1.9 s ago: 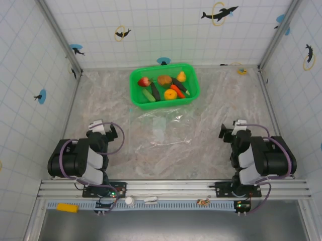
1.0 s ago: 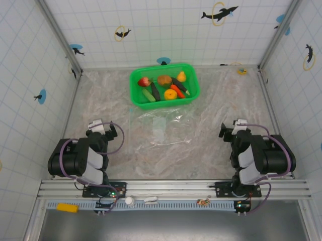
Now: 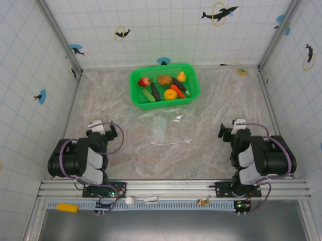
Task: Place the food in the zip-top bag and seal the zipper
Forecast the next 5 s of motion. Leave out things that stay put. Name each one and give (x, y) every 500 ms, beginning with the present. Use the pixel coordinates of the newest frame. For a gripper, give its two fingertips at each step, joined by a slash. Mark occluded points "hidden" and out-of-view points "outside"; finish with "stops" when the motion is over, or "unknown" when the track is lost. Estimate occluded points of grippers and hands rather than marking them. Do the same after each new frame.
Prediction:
clear zip-top bag: (161, 129) (161, 129) (161, 129) (161, 129) (161, 129) (161, 129) (164, 129) (177, 130) (182, 130) (184, 129) (187, 128)
robot's left gripper: (95, 125)/(112, 122) (117, 103)/(134, 106) (121, 114)/(139, 114) (119, 130)/(136, 124) (115, 138)/(126, 131) (129, 133)/(133, 130) (135, 128)/(135, 128) (154, 124)/(154, 124) (156, 122)/(156, 122) (156, 123)/(156, 123) (149, 116)/(159, 119)
robot's right gripper: (222, 124)/(239, 125) (195, 116)/(213, 109) (180, 116)/(199, 105) (193, 125)/(204, 125) (186, 130)/(192, 130) (184, 132)/(188, 132) (180, 126)/(185, 126) (161, 113)/(169, 114) (152, 114)/(161, 116) (157, 119)/(159, 119) (166, 113)/(166, 113)

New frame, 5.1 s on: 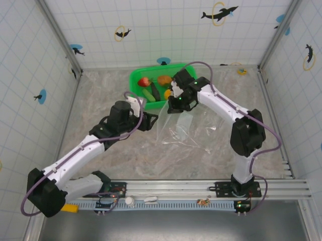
clear zip-top bag: (187, 128) (183, 124) (181, 125) (185, 126) (165, 111) (144, 96) (138, 94) (135, 99) (113, 98) (113, 109) (132, 126)
green plastic basket: (165, 86) (165, 86) (165, 86) (165, 86) (165, 86) (165, 86) (165, 86) (165, 86) (166, 87) (176, 93) (195, 104)
toy orange: (171, 94) (171, 94) (171, 94) (171, 94) (171, 94) (171, 94) (171, 94) (171, 95) (171, 95) (181, 103) (198, 115)
green toy cucumber: (148, 95) (148, 95) (148, 95) (148, 95) (148, 95) (148, 95) (148, 95) (149, 95) (149, 96) (159, 100) (176, 108)
brown toy potato: (164, 80) (164, 80) (164, 80) (164, 80) (164, 80) (164, 80) (164, 80) (164, 80) (166, 81) (177, 87) (197, 97)
red toy strawberry: (145, 82) (145, 82) (145, 82) (145, 82) (145, 82) (145, 82) (145, 82) (145, 82) (146, 82) (157, 86) (176, 94)
dark toy eggplant: (155, 91) (155, 91) (155, 91) (155, 91) (155, 91) (155, 91) (155, 91) (156, 91) (156, 92) (166, 97) (184, 106)
orange toy carrot: hidden hidden hidden hidden hidden (177, 91) (177, 91) (177, 92) (178, 92) (189, 100) (208, 113)
robot's left gripper: (147, 114)/(157, 117) (156, 116)/(163, 116) (160, 115)/(160, 115) (162, 114)/(164, 114) (161, 112)/(161, 112) (140, 94)/(140, 94) (125, 96)/(125, 96) (136, 81)/(136, 81) (108, 89)/(108, 89) (114, 95)/(114, 95) (149, 112)/(149, 112)
robot's right gripper: (168, 113)/(168, 113) (166, 112)/(166, 112) (169, 115)/(169, 115) (169, 116)/(169, 116) (172, 115)/(172, 115) (162, 85)/(170, 86) (177, 78)/(186, 81) (181, 94)/(189, 95) (183, 91)/(190, 93) (194, 98)/(199, 99) (225, 118)/(231, 119)

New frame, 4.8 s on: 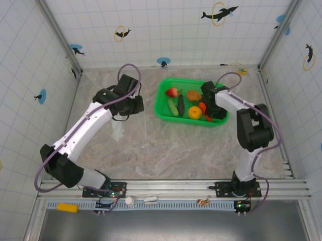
clear zip-top bag: (126, 126) (143, 126) (148, 128) (148, 129) (150, 126) (152, 124) (153, 123) (152, 119) (151, 114) (149, 114) (148, 115)
green plastic basket: (192, 102) (203, 107) (206, 108) stops
toy orange: (195, 113) (205, 118) (208, 120) (208, 119) (192, 111) (173, 107) (167, 117) (168, 115) (169, 113) (147, 125) (133, 131)
green toy cucumber: (173, 107) (182, 111) (186, 113) (186, 113) (186, 113) (186, 113) hidden hidden (186, 113) stops
brown toy potato: (194, 96) (204, 100) (208, 102) (208, 102) hidden hidden hidden hidden hidden (208, 102) (208, 102)
red toy strawberry: (173, 92) (183, 97) (186, 98) (186, 98) (186, 98) (186, 98) (186, 98) hidden hidden hidden (186, 98)
dark toy eggplant: (181, 105) (191, 109) (195, 111) stops
orange toy carrot: (205, 111) (216, 117) (219, 119) (219, 119) (219, 119) (219, 119) hidden hidden (219, 119) stops
robot's left gripper: (138, 107)/(138, 107) (162, 113)/(162, 113) (162, 119)/(162, 119) (161, 120)/(161, 120) (164, 118)/(164, 118) (166, 112)/(166, 112) (165, 113)/(165, 113) (164, 114)/(164, 114) (165, 102)/(165, 102) (163, 103)/(163, 103) (161, 105)/(161, 105)
robot's right gripper: (214, 116)/(219, 117) (220, 112)/(234, 115) (202, 116)/(220, 120) (204, 121)/(214, 123) (196, 107)/(207, 108) (163, 111)/(171, 110) (163, 122)/(171, 119) (169, 117)/(179, 114) (166, 116)/(177, 112) (163, 109)/(176, 107) (186, 93)/(199, 96)

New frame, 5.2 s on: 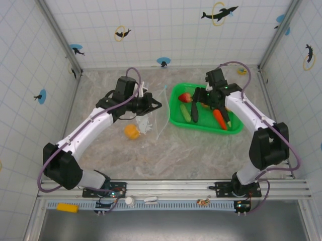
clear zip-top bag: (147, 115) (146, 116) (144, 119) (144, 119) (149, 114) (154, 109) (156, 106) (157, 104) (158, 102) (155, 102) (153, 102)
toy orange: (132, 132) (132, 132) (130, 133) (130, 133) (138, 132) (146, 131) (152, 128) (155, 125) (158, 123) (156, 123) (154, 124)
green toy cucumber: (186, 113) (186, 113) (186, 113) (186, 110) (179, 98) (171, 85) (169, 85) (170, 93) (169, 101) (158, 108) (148, 115)
robot's left gripper: (161, 105)/(161, 105) (159, 106)/(159, 106) (155, 107)/(155, 107) (155, 107)/(155, 107) (158, 105)/(158, 105) (162, 95)/(162, 95) (163, 89)/(163, 89) (153, 78)/(153, 78) (152, 95)/(152, 95) (153, 90)/(153, 90) (152, 91)/(152, 91)
robot's right gripper: (193, 98)/(206, 101) (177, 109)/(188, 108) (178, 109)/(187, 108) (181, 106)/(186, 105) (184, 80)/(189, 80) (170, 72)/(174, 70) (163, 89)/(166, 86) (166, 95)/(171, 91) (163, 101)/(170, 96) (161, 90)/(170, 84) (165, 83)/(174, 81)

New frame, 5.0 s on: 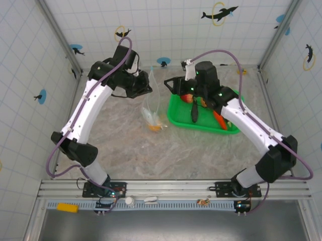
clear zip-top bag: (153, 102) (154, 104) (156, 101) (157, 99) (157, 98) (158, 97) (156, 94) (153, 100) (153, 102) stops
toy orange: (154, 124) (156, 125) (155, 126) (158, 124) (161, 122) (163, 120) (159, 119) (152, 123) stops
green toy cucumber: (148, 115) (148, 116) (151, 116) (155, 114) (158, 112) (161, 110) (158, 110) (149, 115) (148, 118) stops
robot's left gripper: (152, 91)/(152, 91) (155, 94)/(155, 94) (156, 89)/(156, 89) (146, 88)/(146, 88) (148, 97)/(150, 95) (148, 91)/(150, 89) (147, 86)/(147, 86) (141, 90)/(141, 90) (150, 91)/(150, 91) (156, 90)/(156, 90) (154, 99)/(154, 99)
robot's right gripper: (165, 83)/(174, 81) (155, 89)/(163, 88) (162, 90)/(166, 90) (162, 89)/(162, 89) (157, 85)/(157, 85) (160, 85)/(160, 85) (162, 84)/(162, 84) (161, 86)/(161, 86) (164, 89)/(178, 90) (194, 87)/(212, 90) (203, 107)/(220, 106)

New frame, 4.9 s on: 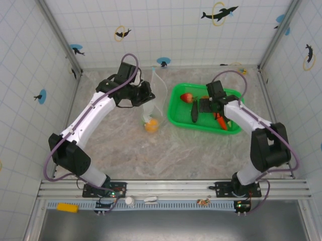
clear zip-top bag: (153, 102) (153, 106) (153, 106) (154, 106) (155, 105) (157, 104) (159, 102) (160, 101) (160, 99) (156, 99) (153, 100)
toy orange: (151, 125) (151, 125) (151, 125) (152, 125) (154, 124) (155, 124) (157, 123) stops
green toy cucumber: (146, 119) (147, 119) (147, 119) (147, 119) (149, 118) (152, 118) (153, 116) (155, 115) (155, 114) (154, 115) (152, 116)
brown toy potato: (208, 102) (208, 102) (206, 103) (201, 101) (188, 89) (176, 78) (168, 74) (168, 82) (165, 91) (156, 99) (147, 107)
robot's left gripper: (154, 97)/(154, 97) (153, 102)/(153, 102) (152, 102)/(152, 102) (154, 99)/(154, 99) (157, 95)/(157, 95) (163, 92)/(163, 92) (164, 90)/(164, 90) (161, 91)/(161, 91) (160, 83)/(160, 83) (157, 84)/(157, 84) (147, 85)/(147, 85)
robot's right gripper: (203, 106)/(220, 106) (202, 105)/(219, 101) (199, 102)/(210, 100) (197, 96)/(207, 96) (193, 80)/(203, 82) (173, 69)/(180, 71) (158, 72)/(164, 74) (159, 80)/(169, 80) (160, 90)/(172, 87) (158, 86)/(171, 83) (185, 87)/(197, 88)

